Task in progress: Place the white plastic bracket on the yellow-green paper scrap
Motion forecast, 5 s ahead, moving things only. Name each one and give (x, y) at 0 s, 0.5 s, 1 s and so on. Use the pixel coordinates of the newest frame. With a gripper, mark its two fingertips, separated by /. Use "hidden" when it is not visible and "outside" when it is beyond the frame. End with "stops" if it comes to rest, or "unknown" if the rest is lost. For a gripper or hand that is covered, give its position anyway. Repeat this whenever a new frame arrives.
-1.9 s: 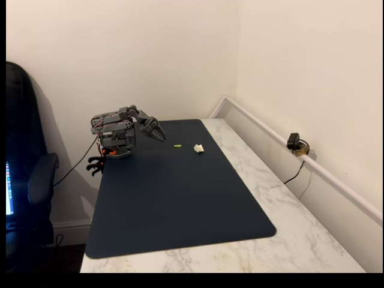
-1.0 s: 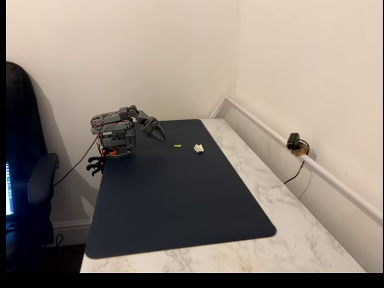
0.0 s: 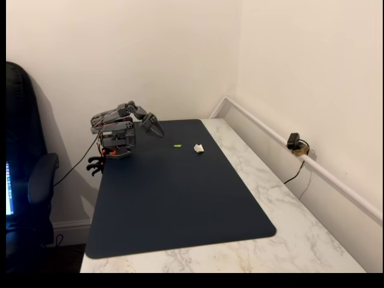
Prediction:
gray robot gripper: (163, 137)/(164, 136) (173, 127)/(175, 125) (184, 116)/(185, 115) (187, 116)/(190, 115) (188, 125)/(193, 124) (193, 135)/(200, 132) (197, 144)/(207, 140) (197, 145)/(208, 142) (194, 143)/(206, 140) (193, 144)/(204, 142) (194, 148)/(203, 146)

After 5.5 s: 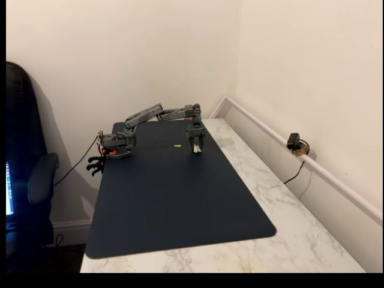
white plastic bracket: (197, 149) (196, 143) (191, 141) (186, 139) (180, 138) (179, 139) (179, 141) stops
gray robot gripper: (194, 152)/(201, 150) (192, 146)/(200, 144) (187, 144)/(195, 143) (182, 143)/(189, 142) (176, 142)/(184, 141) (176, 143)/(183, 141) (176, 145)/(183, 143) (175, 140)/(182, 139) (173, 130)/(175, 128) (170, 125)/(172, 123) (166, 132)/(167, 131)

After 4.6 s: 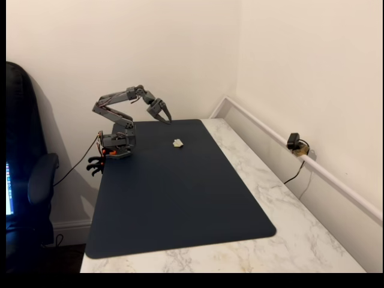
gray robot gripper: (169, 124)/(171, 122) (165, 134)/(166, 133) (164, 140)/(166, 138) stops

